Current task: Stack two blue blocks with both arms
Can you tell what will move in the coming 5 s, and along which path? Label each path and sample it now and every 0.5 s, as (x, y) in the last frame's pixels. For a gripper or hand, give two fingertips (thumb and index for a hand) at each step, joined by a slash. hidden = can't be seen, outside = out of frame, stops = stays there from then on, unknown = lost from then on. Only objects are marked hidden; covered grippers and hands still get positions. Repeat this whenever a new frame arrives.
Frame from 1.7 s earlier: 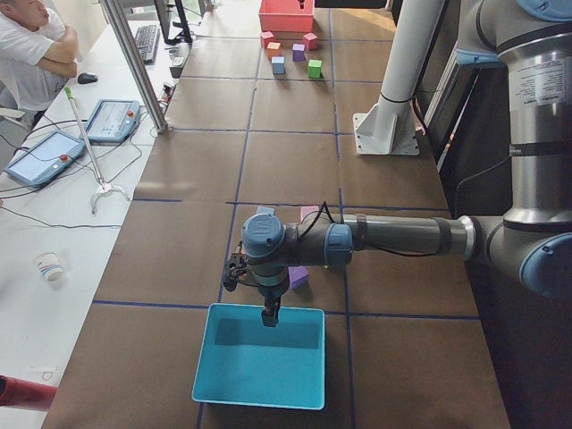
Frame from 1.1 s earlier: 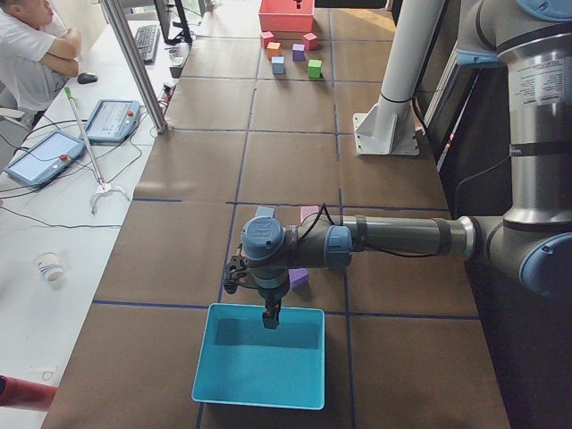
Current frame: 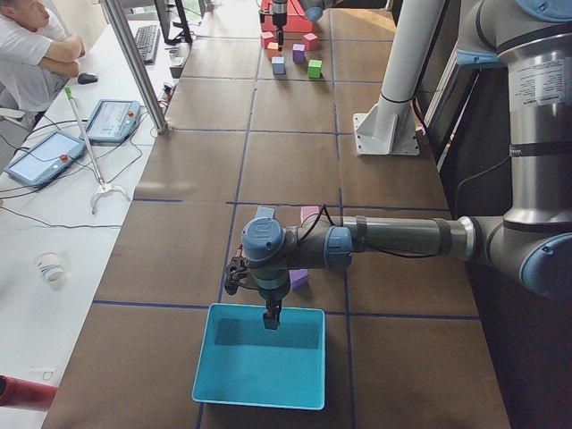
light blue block: (278, 65) (278, 65) (278, 65) (278, 65) (278, 65) (278, 87) (278, 113) (280, 120) (281, 125) stops
robot's left gripper: (276, 323)/(283, 291) (277, 323)/(283, 291) (277, 323)/(283, 291) (277, 324)/(283, 291) (278, 324)/(284, 291) (278, 323)/(284, 291) (278, 323)/(284, 291) (278, 323)/(284, 290) (278, 323)/(284, 290) (277, 320)/(283, 288) (253, 296)/(263, 266)
robot's right gripper: (278, 52)/(276, 44) (279, 61)/(276, 52) (278, 62)/(276, 53) (279, 67)/(276, 58) (278, 70)/(276, 61) (273, 77)/(271, 71) (275, 117)/(276, 110) (283, 135)/(284, 127) (283, 133)/(283, 125) (279, 130)/(280, 117) (264, 89)/(265, 77)

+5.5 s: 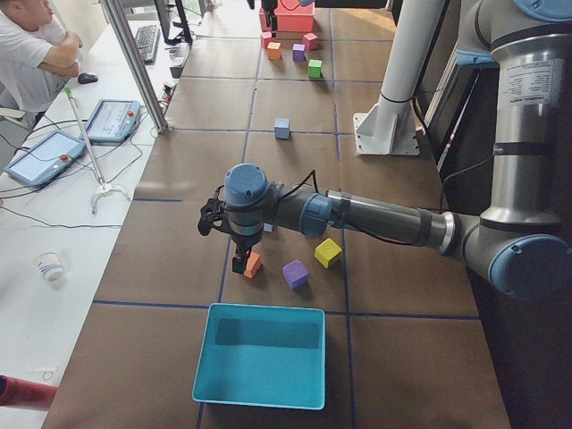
light blue block: (265, 218) (265, 218) (265, 218) (265, 218) (265, 218) (265, 218) (263, 208) (262, 198) (266, 178) (273, 150) (281, 122)
hand on the left: (68, 37)/(72, 31) (64, 38)/(66, 33) (60, 40)/(60, 34) outside outside outside outside outside outside outside outside
hand on the right: outside outside (61, 64)/(65, 73) (54, 69)/(57, 77) (41, 78)/(39, 86) (28, 87)/(22, 94) (30, 88)/(25, 96) (33, 90)/(27, 97) outside outside outside
robot's left gripper: (242, 267)/(252, 238) (251, 238)/(259, 212) (263, 230)/(267, 207) (263, 220)/(268, 199) (263, 221)/(270, 201) (262, 228)/(269, 209) (262, 228)/(268, 210) (260, 204)/(263, 193) (267, 138)/(269, 128) (275, 118)/(276, 110) (282, 122)/(282, 114)
robot's right gripper: (272, 35)/(267, 25) (294, 12)/(288, 4) (304, 5)/outside stops

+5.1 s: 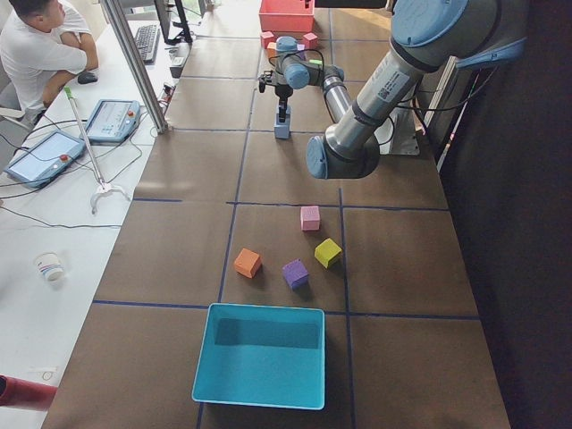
robot's left gripper: (282, 122)/(283, 115) (282, 123)/(283, 115) (281, 124)/(281, 116) (279, 125)/(280, 114) (271, 121)/(273, 106) (257, 171)/(266, 154) (246, 263)/(258, 236) (279, 325)/(285, 292) (280, 328)/(286, 294) stops

